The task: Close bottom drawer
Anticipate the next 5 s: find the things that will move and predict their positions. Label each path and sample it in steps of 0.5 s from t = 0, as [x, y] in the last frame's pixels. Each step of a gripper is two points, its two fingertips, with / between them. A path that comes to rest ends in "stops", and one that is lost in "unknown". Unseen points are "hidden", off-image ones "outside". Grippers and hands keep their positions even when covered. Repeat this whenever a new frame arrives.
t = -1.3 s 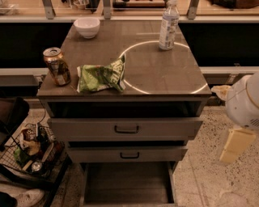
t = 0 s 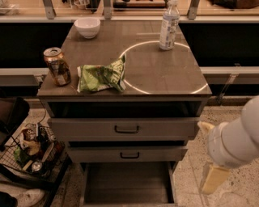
robot gripper with yellow fingers: [198, 123]/[204, 192] [195, 153]/[200, 203] [189, 171]/[195, 205] [184, 181]/[191, 205] [183, 186]/[189, 205] [182, 199]/[185, 205] [185, 204]/[186, 205] [182, 203]/[184, 205] outside outside outside

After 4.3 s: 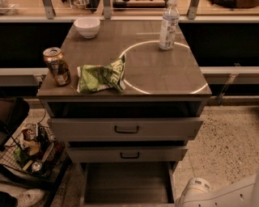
gray drawer with black handle: [129, 188] [129, 188] [129, 188] [129, 188] [129, 188] [129, 188] [129, 188] [129, 188] [129, 188] [129, 182] [129, 176]

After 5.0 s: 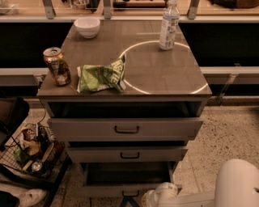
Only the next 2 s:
gray drawer with black handle: [129, 176] [129, 172] [129, 169] [129, 166] [129, 164]
robot gripper with yellow fingers: [143, 196]/[143, 199] [141, 188]/[140, 191] [140, 183]/[139, 187] [139, 180]/[139, 184] [138, 177]/[138, 180]

